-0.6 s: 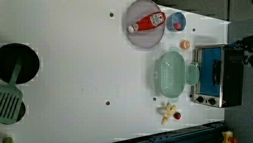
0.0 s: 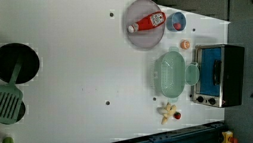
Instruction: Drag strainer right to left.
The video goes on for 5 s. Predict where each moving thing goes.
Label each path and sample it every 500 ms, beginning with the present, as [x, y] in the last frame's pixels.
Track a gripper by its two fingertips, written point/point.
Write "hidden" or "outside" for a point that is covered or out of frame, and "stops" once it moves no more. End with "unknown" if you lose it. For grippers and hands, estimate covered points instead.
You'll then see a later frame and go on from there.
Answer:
green oval strainer: [170, 75] [170, 75] [170, 75] [169, 75] [166, 76] [163, 77] [154, 78] [142, 79] [129, 80] [119, 77] [104, 74]
black robot gripper: outside outside [164, 71]/[168, 87] [161, 69]/[164, 85] [158, 69]/[160, 87] [154, 70]/[156, 88] [143, 71]/[145, 90] [129, 72]/[131, 91] [114, 70]/[114, 91] [104, 66]/[104, 87] [89, 64]/[90, 84]

